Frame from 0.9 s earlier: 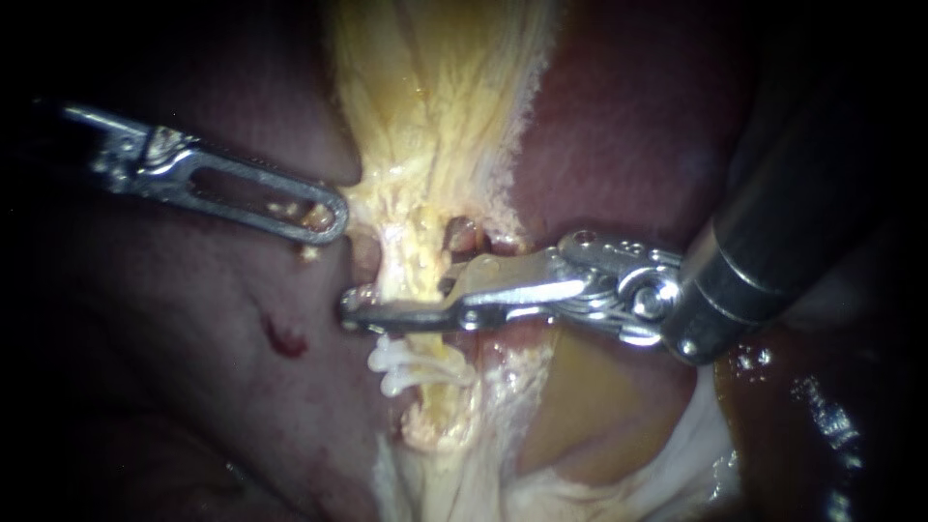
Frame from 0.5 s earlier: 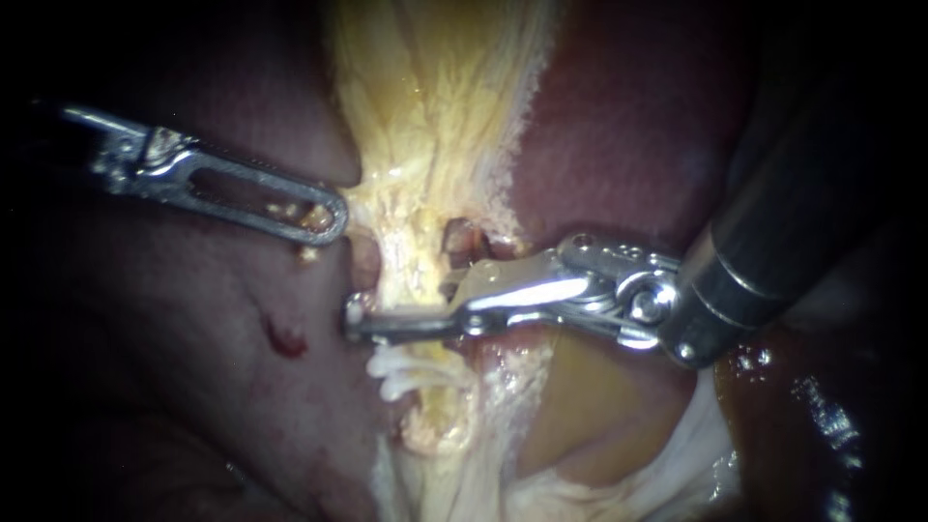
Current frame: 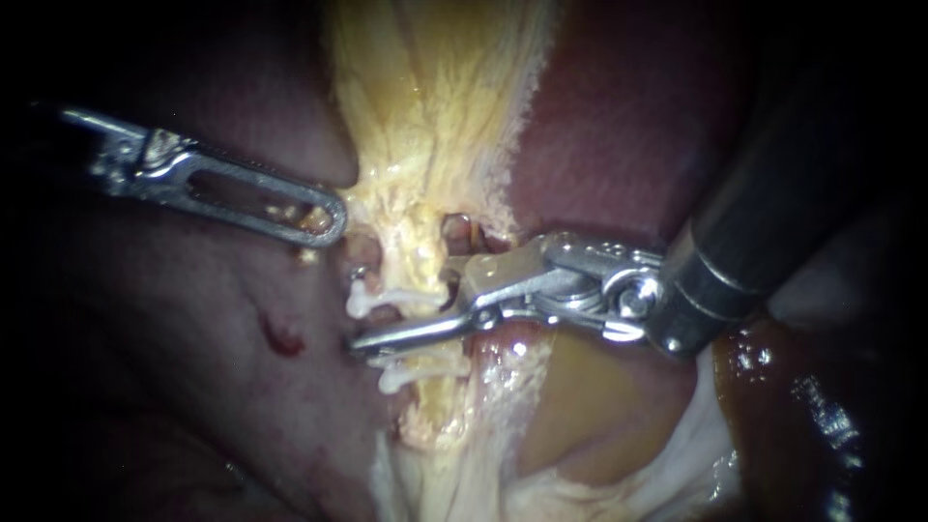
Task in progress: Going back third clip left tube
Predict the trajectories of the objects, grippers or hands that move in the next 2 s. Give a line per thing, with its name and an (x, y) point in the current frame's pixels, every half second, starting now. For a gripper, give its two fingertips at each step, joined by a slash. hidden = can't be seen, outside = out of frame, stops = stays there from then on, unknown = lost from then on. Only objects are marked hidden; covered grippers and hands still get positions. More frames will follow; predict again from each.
white plastic surgical clip: (394, 299) (400, 296) (406, 300) (412, 304) (416, 306)
left gripper: (344, 218)/(339, 228) (344, 222)/(339, 232) (358, 229)/(354, 239) (373, 235)/(368, 245) (381, 239)/(377, 249)
right gripper: (352, 347)/(357, 274) (384, 339)/(389, 262) (456, 338)/(456, 256) (527, 337)/(522, 250) (570, 336)/(563, 246)

